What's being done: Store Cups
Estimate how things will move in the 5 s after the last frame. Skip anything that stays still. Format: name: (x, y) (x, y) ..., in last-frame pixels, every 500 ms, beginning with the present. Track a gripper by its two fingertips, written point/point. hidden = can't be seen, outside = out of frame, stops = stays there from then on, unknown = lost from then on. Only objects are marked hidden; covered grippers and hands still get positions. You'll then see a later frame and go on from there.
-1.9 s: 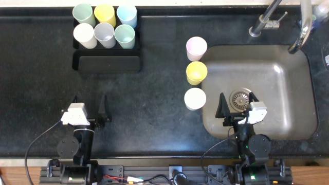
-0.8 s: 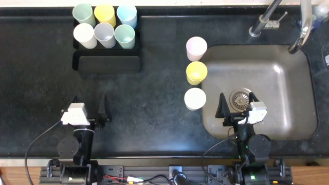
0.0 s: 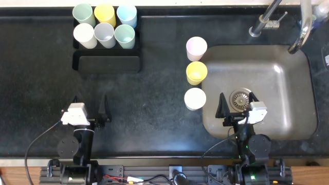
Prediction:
pink cup: (196, 48) (196, 48) (196, 48) (196, 48) (196, 48) (196, 48) (191, 48) (123, 35) (82, 31) (80, 40) (78, 50)
left gripper: (76, 95)/(104, 95) (86, 66)/(114, 55) (164, 58)/(189, 57) (167, 53)/(190, 53) (169, 54)/(191, 53) (169, 55)/(191, 54) (181, 51)/(184, 51) (111, 44)/(113, 42) (68, 42)/(71, 40) (69, 49)/(71, 47) (69, 56)/(71, 54)

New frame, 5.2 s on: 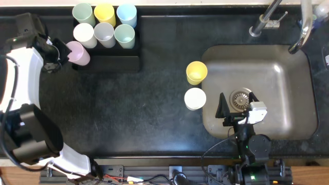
yellow cup: (196, 73) (196, 73) (196, 73) (196, 73) (196, 73) (196, 73) (196, 73) (196, 73) (192, 70) (145, 54) (109, 46)
left gripper: (69, 59)/(71, 57) (66, 65)/(76, 57) (58, 69)/(80, 53) (83, 69)/(106, 58) (142, 77)/(167, 76) (168, 79)/(193, 81) (172, 79)/(197, 77) (171, 78)/(193, 75) (178, 75)/(185, 74) (134, 62)/(137, 60) (98, 54)/(101, 52)

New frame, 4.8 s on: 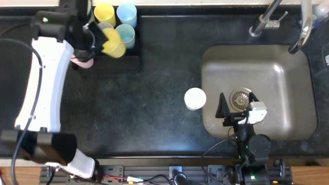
yellow cup: (112, 43) (105, 50) (100, 51) (101, 52) (104, 56) stops
left gripper: (100, 52)/(103, 50) (96, 57)/(98, 55) (92, 57)/(95, 55) (94, 58)/(96, 56) (90, 66)/(101, 57) (79, 71)/(99, 54) (65, 83)/(93, 61) (67, 93)/(99, 78) (84, 95)/(113, 97) stops

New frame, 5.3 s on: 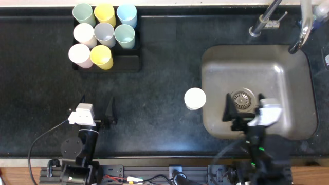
white cup: (195, 99) (195, 99) (195, 99) (195, 99) (195, 94) (182, 72) (146, 57) (124, 50) (125, 56) stops
right gripper: (228, 94)/(260, 94) (218, 91)/(246, 85) (201, 105)/(222, 103) (200, 101)/(213, 98) (202, 95)/(204, 93) (190, 77)/(193, 76) (154, 64)/(156, 62) (132, 57)/(134, 55) (132, 61)/(134, 59) (131, 62)/(135, 60) (130, 62)/(138, 59)

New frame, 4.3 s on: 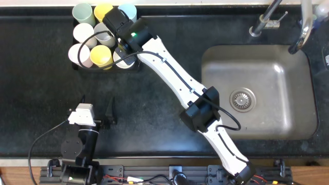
right gripper: (132, 62)/(134, 60) (130, 62)/(137, 59) (129, 62)/(140, 59) (127, 61)/(141, 56) (150, 63)/(168, 53) (211, 69)/(236, 53) (237, 80)/(269, 74) (238, 87)/(271, 90) (237, 88)/(269, 91) (236, 89)/(268, 93) (235, 89)/(267, 94)

